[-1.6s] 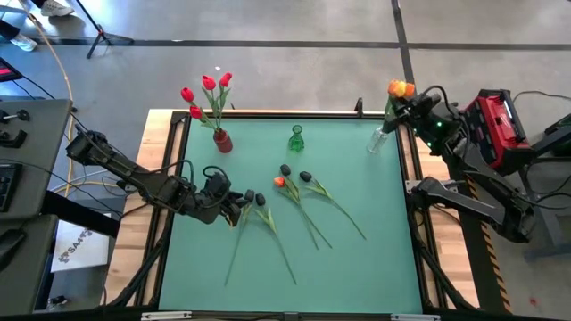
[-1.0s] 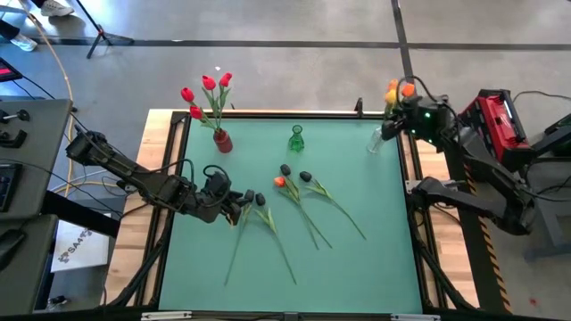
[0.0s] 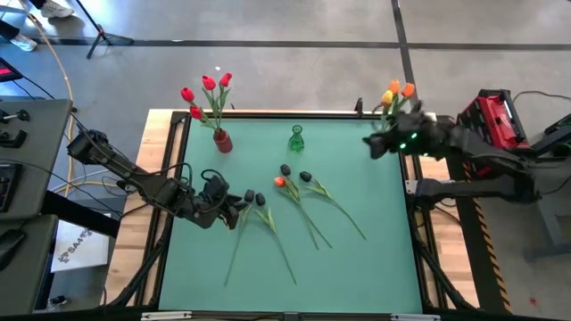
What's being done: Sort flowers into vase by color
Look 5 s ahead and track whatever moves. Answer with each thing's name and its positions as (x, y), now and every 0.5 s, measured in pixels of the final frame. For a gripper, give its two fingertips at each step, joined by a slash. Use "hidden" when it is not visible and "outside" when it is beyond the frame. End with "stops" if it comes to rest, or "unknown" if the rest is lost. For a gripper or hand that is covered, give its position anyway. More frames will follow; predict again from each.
orange tulip: (297, 209) (297, 209) (297, 209) (298, 207) (300, 203) (299, 203) (288, 188) (290, 151) (333, 130) (377, 109) (404, 96)
robot's left gripper: (242, 199)/(246, 204) (240, 202)/(244, 208) (239, 207)/(243, 213) (236, 213)/(240, 219) (235, 214)/(239, 220) (236, 213)/(239, 219) (236, 213)/(239, 219) (234, 214)/(238, 220) (232, 214)/(236, 219) (232, 211)/(236, 217) (234, 207)/(238, 212)
robot's right gripper: (364, 139)/(371, 136) (334, 167)/(341, 163) (289, 196)/(294, 190) (283, 191)/(286, 187) (291, 185)/(294, 182) (290, 183)/(291, 182) (270, 170)/(271, 170) (275, 127)/(275, 127) (315, 89)/(315, 89) (379, 85)/(379, 85) (422, 82)/(422, 82)

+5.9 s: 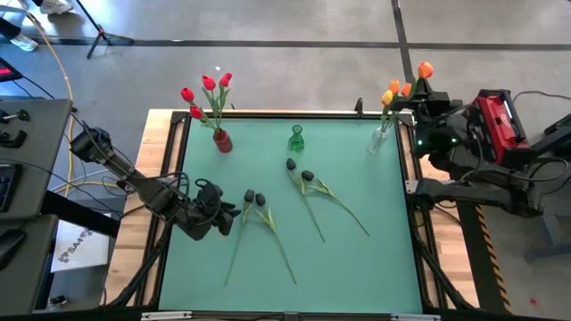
orange tulip: (408, 95) (403, 99) (401, 103) (399, 108) (398, 112) (389, 119) stops
robot's left gripper: (235, 206)/(240, 210) (236, 202)/(241, 207) (236, 201)/(241, 206) (236, 204)/(241, 209) (237, 209)/(241, 213) (237, 208)/(242, 212) (238, 207)/(243, 211) (243, 216)/(248, 221) (248, 222)/(252, 226) (259, 213)/(262, 219) (250, 198)/(251, 204)
robot's right gripper: (421, 77)/(421, 77) (416, 81)/(416, 81) (405, 93)/(405, 93) (395, 97)/(403, 97) (415, 93)/(425, 96) (394, 119)/(405, 119) (390, 130)/(399, 131) (377, 146)/(385, 144) (358, 161)/(366, 156) (334, 181)/(341, 176) (310, 194)/(317, 188)

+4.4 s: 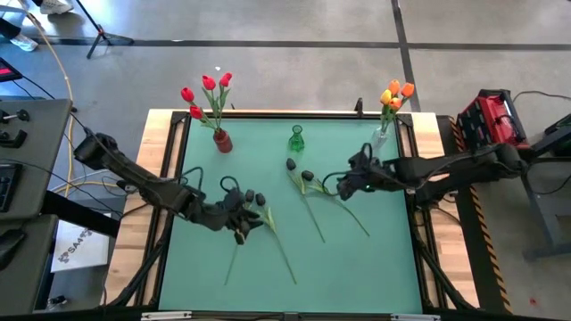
black tulip: (335, 201) (335, 201) (335, 201) (335, 201) (335, 201) (335, 201) (333, 201) (315, 186) (292, 153) (297, 127) (301, 100)
robot's left gripper: (259, 217)/(262, 222) (252, 201)/(254, 208) (243, 193)/(244, 199) (237, 181)/(238, 187) (237, 179)/(238, 185) (239, 181)/(240, 187) stops
robot's right gripper: (339, 178)/(346, 173) (313, 192)/(320, 186) (297, 194)/(304, 187) (299, 174)/(307, 169) (312, 186)/(318, 179) (311, 180)/(315, 176) (312, 184)/(317, 179) (298, 178)/(299, 178) (286, 120)/(286, 119) (302, 85)/(302, 85) (308, 74)/(308, 74)

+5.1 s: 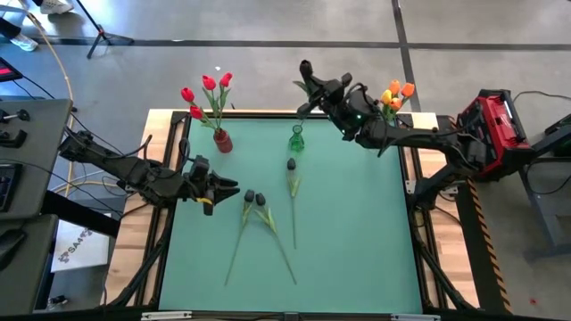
black tulip: (302, 95) (302, 95) (299, 102) (295, 111) (297, 118) (301, 119) (307, 116) (313, 121) stops
robot's right gripper: (305, 75)/(305, 75) (303, 77)/(303, 77) (301, 81)/(301, 81) (288, 96)/(291, 94) (293, 112)/(301, 108) (299, 113)/(307, 110) (303, 99)/(311, 97) (306, 99)/(314, 94) (287, 167)/(295, 162) (284, 187)/(292, 185) (288, 178)/(296, 177)

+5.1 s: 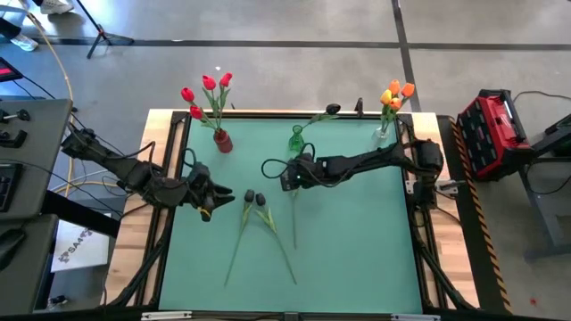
black tulip: (294, 198) (294, 198) (293, 197) (285, 193) (295, 132) (303, 105) (302, 99) (299, 96) (297, 96) (297, 106) (300, 111)
robot's right gripper: (289, 181)/(297, 179) (287, 169)/(294, 169) (286, 175)/(290, 175) (275, 168)/(275, 168) (292, 112)/(292, 112) (302, 89)/(302, 89) (305, 75)/(305, 75) (298, 74)/(298, 74) (293, 78)/(293, 78) (288, 93)/(290, 91) (298, 94)/(306, 90)

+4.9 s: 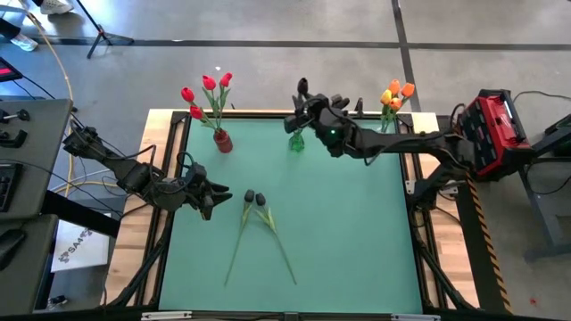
black tulip: (315, 121) (315, 121) (310, 120) (305, 119) stops
black tulip: (241, 233) (241, 233) (241, 233) (241, 233) (241, 233) (241, 233) (241, 233) (243, 232) (247, 226) (259, 188) (264, 133)
green glass vase: (296, 139) (296, 139) (292, 138) (288, 137) stops
robot's left gripper: (229, 189)/(232, 195) (229, 189)/(232, 195) (229, 190)/(232, 195) (230, 189)/(232, 194) (231, 191)/(235, 197) (239, 207)/(245, 211) (245, 204)/(251, 206) (251, 200)/(255, 201) (254, 199)/(255, 199) (267, 169)/(267, 169) (263, 106)/(263, 106)
robot's right gripper: (295, 95)/(303, 92) (297, 105)/(305, 102) (295, 109)/(306, 105) (305, 90)/(317, 85) (285, 138)/(293, 128) (299, 161)/(306, 152) (304, 175)/(310, 166) (313, 180)/(319, 170) (327, 170)/(333, 160) (341, 160)/(349, 150) (344, 142)/(353, 135)

